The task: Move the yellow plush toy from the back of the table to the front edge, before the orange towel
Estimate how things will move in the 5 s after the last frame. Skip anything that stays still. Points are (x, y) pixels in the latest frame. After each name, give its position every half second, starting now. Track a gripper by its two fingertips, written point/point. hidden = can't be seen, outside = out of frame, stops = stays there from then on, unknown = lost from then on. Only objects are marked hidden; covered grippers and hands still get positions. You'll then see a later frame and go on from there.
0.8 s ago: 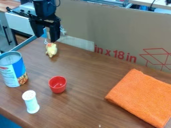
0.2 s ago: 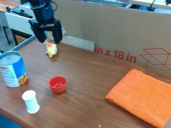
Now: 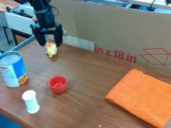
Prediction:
yellow plush chick toy: (51, 50) (51, 50) (51, 49) (51, 47) (48, 39) (64, 45) (85, 68) (84, 98) (82, 116) (84, 125) (85, 126)
black robot gripper: (44, 45)/(58, 46) (42, 48)/(57, 49) (43, 51)/(57, 51) (46, 52)/(57, 52) (44, 44)/(52, 45) (59, 50)/(67, 52) (76, 73)/(84, 77) (74, 103)/(81, 108) (71, 121)/(80, 123) (67, 122)/(80, 127) (60, 87)/(76, 98)

